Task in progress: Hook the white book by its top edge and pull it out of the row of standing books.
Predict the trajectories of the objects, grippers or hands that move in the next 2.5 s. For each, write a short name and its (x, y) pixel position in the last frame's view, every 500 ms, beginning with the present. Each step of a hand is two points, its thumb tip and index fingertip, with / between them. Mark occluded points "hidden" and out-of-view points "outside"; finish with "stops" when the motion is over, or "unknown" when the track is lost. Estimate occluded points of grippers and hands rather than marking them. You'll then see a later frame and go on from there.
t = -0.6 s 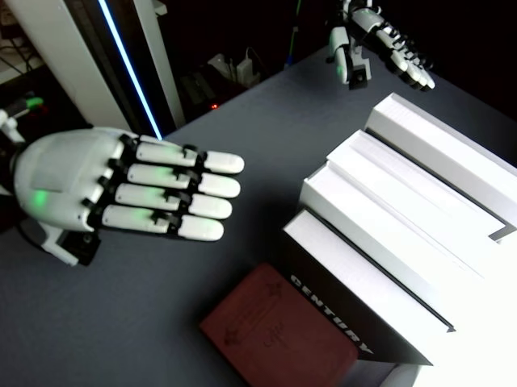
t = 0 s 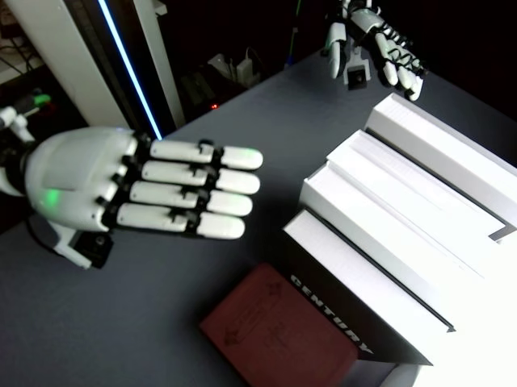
white book with dark spine patch: (383, 253) (383, 253) (383, 253) (352, 235) (328, 230) (317, 234)
left robot hand: (184, 155)/(260, 159) (226, 149)/(319, 143) (238, 153)/(307, 164) (216, 139)/(272, 145) (194, 133)/(234, 149) (184, 134)/(225, 158)

